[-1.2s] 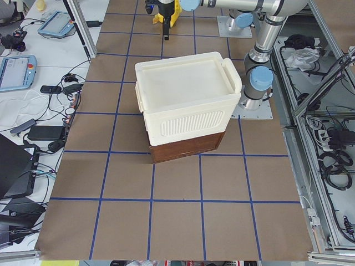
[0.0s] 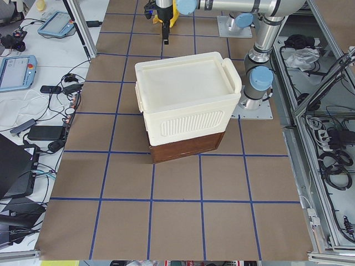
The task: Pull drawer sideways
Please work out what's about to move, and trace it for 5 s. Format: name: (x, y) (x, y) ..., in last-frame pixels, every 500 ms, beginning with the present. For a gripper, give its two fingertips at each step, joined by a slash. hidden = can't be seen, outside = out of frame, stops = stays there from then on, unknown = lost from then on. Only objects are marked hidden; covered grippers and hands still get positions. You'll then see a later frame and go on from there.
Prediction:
black robot gripper: (166, 44)/(166, 41) (167, 56)/(167, 53) (168, 68)/(167, 64) (170, 78)/(168, 74) (172, 87)/(170, 84) (174, 93)/(170, 91) (174, 96)/(171, 95) (174, 99)/(171, 98) (174, 99)/(171, 98) (173, 96)/(171, 96) (173, 93)/(171, 92)

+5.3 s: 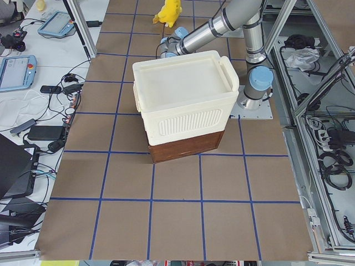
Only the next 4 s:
black robot gripper: (172, 91)/(170, 90) (173, 89)/(170, 88) (174, 87)/(170, 86) (173, 84)/(170, 82) (173, 81)/(170, 78) (173, 76)/(170, 74) (170, 60)/(169, 57) (170, 50)/(169, 46) (170, 42)/(170, 39)

